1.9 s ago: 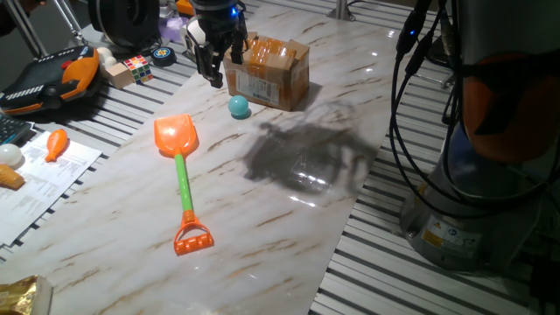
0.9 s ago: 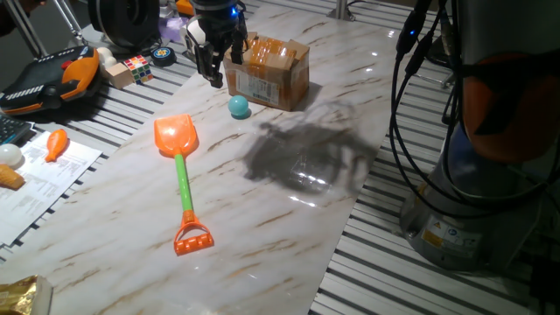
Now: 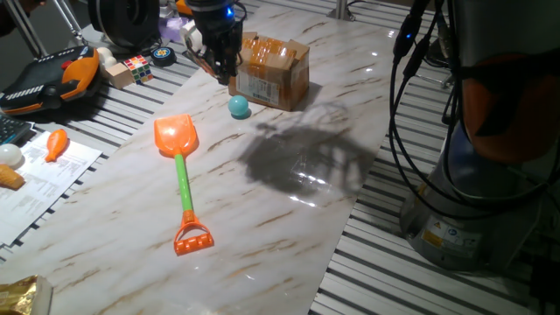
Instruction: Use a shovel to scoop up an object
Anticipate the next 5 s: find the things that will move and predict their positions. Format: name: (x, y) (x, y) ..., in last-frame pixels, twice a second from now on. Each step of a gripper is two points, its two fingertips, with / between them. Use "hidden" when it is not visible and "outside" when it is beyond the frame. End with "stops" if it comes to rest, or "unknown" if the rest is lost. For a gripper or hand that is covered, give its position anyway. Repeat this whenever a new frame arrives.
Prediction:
gripper: (226, 84)/(232, 78) (228, 82)/(228, 82) (222, 92)/(222, 92) (218, 110)/(218, 110) (216, 120)/(216, 120) (210, 132)/(210, 132) (209, 140)/(209, 140) (209, 145)/(209, 145) stops

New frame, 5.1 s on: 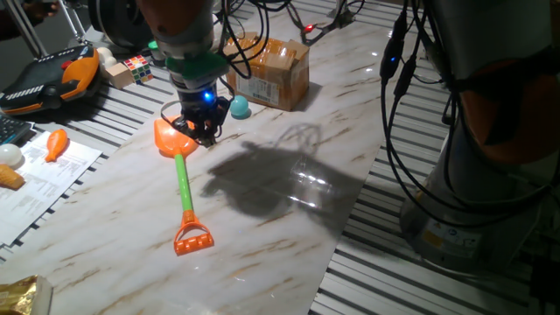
gripper: (210, 147)/(210, 147) (211, 146)/(211, 146) (204, 149)/(204, 149) (191, 156)/(191, 156) (187, 161)/(187, 161) (183, 165)/(183, 165) (181, 170)/(181, 170) (181, 171)/(181, 171) (181, 171)/(182, 171) (172, 175)/(188, 171) (169, 180)/(191, 174)

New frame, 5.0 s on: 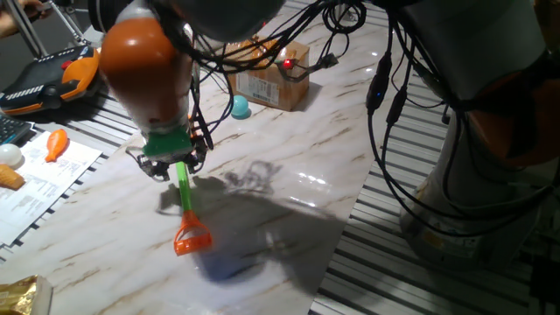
orange toy shovel with green shaft: (183, 181) (183, 181) (183, 181) (183, 181) (183, 180) (183, 176) (181, 169) (179, 162) (175, 153) (173, 147) (173, 143)
gripper: (170, 181)/(191, 175) (172, 184)/(193, 178) (173, 187)/(194, 182) (175, 187)/(193, 182) (177, 187)/(192, 183) (181, 185)/(189, 183) (180, 179)/(188, 177) (177, 167)/(185, 167) (175, 160)/(183, 160) (175, 152)/(182, 153) (177, 147)/(184, 148)

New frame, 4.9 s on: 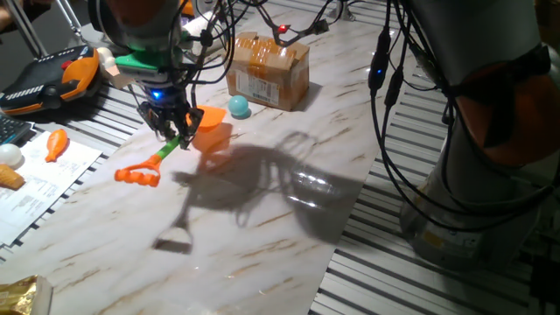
orange toy shovel with green shaft: (173, 144) (174, 141) (176, 139) (179, 138) (182, 137) (184, 136) (187, 135) (190, 132) (194, 131) (197, 129) (197, 127)
gripper: (176, 148)/(184, 149) (178, 146)/(185, 148) (181, 146)/(187, 147) (185, 145)/(191, 147) (186, 144)/(193, 146) (189, 143)/(195, 144) (192, 141)/(198, 143) (193, 139)/(200, 141) (197, 137)/(203, 139) (200, 136)/(207, 138) (200, 132)/(207, 134)

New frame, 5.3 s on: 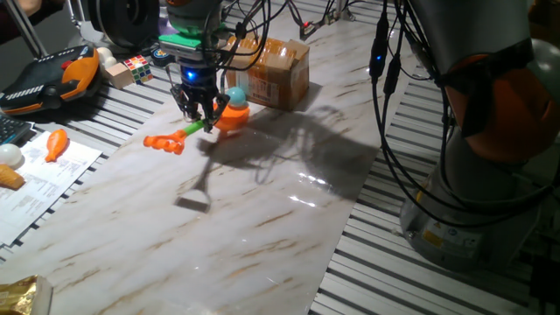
orange toy shovel with green shaft: (198, 126) (200, 125) (200, 125) (196, 130) (191, 134) (185, 142) (179, 154) (172, 165) (175, 173) (178, 180) (181, 187)
small turquoise ball: (235, 97) (238, 96) (235, 95) (227, 99) (219, 103) (209, 110) (197, 120) (185, 129) hidden hidden hidden
gripper: (201, 131)/(207, 133) (203, 129)/(209, 131) (203, 129)/(210, 131) (201, 131)/(208, 133) (194, 138)/(201, 139) (182, 148)/(190, 149) (175, 164)/(182, 163) (172, 172)/(180, 171) (173, 176)/(181, 175) (175, 179)/(183, 178) (174, 181)/(186, 179)

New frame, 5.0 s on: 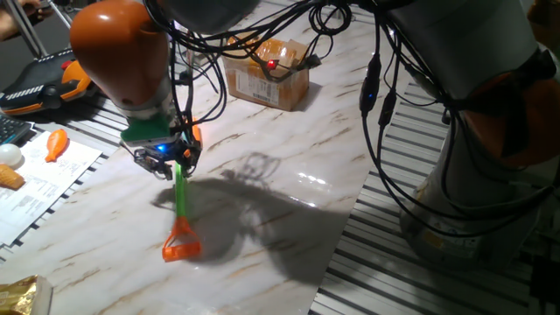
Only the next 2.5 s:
gripper: (174, 181)/(185, 179) (176, 172)/(186, 170) (182, 151)/(182, 151) (189, 135)/(189, 135) (193, 130)/(193, 130) (193, 129)/(193, 129)

